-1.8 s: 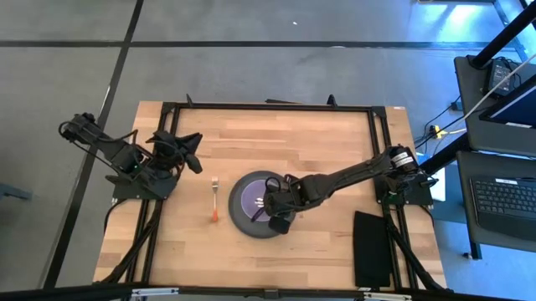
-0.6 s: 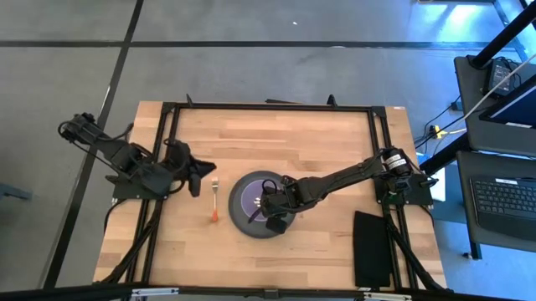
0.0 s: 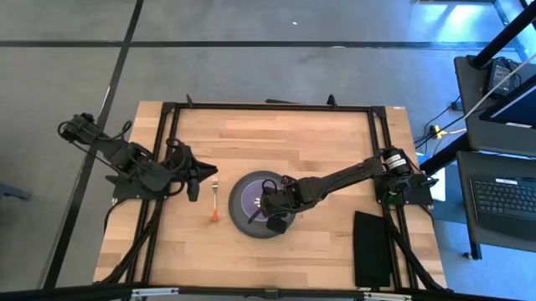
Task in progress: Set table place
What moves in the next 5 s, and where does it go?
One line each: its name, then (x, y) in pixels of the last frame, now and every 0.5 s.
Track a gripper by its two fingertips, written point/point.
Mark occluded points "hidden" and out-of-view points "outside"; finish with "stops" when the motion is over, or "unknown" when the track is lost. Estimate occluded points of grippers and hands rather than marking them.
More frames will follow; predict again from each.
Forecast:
robot's left gripper: (217, 168)/(218, 170) (211, 185)/(211, 187) (211, 186)/(210, 189) (211, 186)/(210, 188) (212, 184)/(211, 187) (212, 183)/(211, 186) (212, 182)/(212, 185) (202, 167)/(201, 170) (193, 151)/(192, 154) (194, 157)/(193, 160) (198, 160)/(197, 163)
robot's right gripper: (273, 207)/(274, 204) (273, 207)/(274, 204) (272, 207)/(273, 205) (268, 203)/(269, 201) (267, 201)/(268, 198) (264, 200)/(266, 196) (257, 204)/(258, 200) (291, 177)/(293, 171) (353, 180)/(355, 173) (353, 187)/(354, 182) (347, 199)/(347, 195)

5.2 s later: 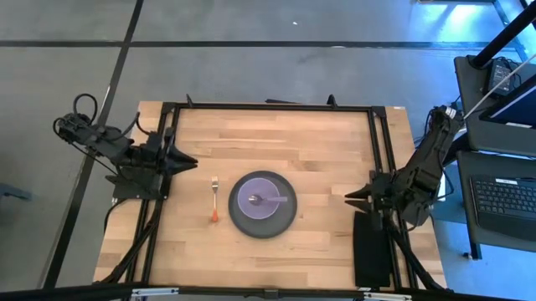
robot's left gripper: (199, 162)/(198, 165) (196, 166)/(195, 169) (195, 166)/(194, 169) (171, 148)/(170, 151) (187, 192)/(185, 195) (200, 176)/(199, 179) (206, 173)/(205, 176) (208, 179)/(207, 182) (211, 178)/(210, 181) stops
robot's right gripper: (346, 201)/(346, 197) (336, 209)/(334, 204) (330, 193)/(328, 188) (327, 184)/(325, 180) (326, 177)/(324, 172) (313, 165)/(312, 161) (314, 168)/(313, 164) (324, 174)/(323, 170) (327, 173)/(326, 169) (326, 177)/(325, 173) (326, 177)/(325, 174)

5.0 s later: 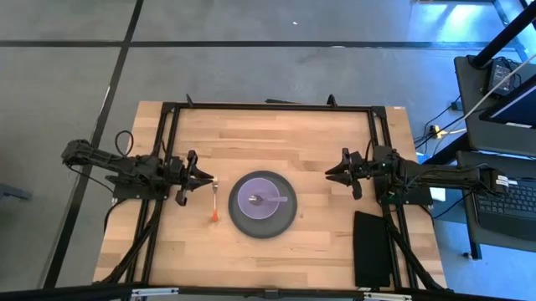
robot's right gripper: (326, 177)/(325, 174) (333, 174)/(332, 170) (347, 170)/(345, 165) (347, 170)/(345, 165) (347, 170)/(345, 165) (347, 172)/(345, 168) stops

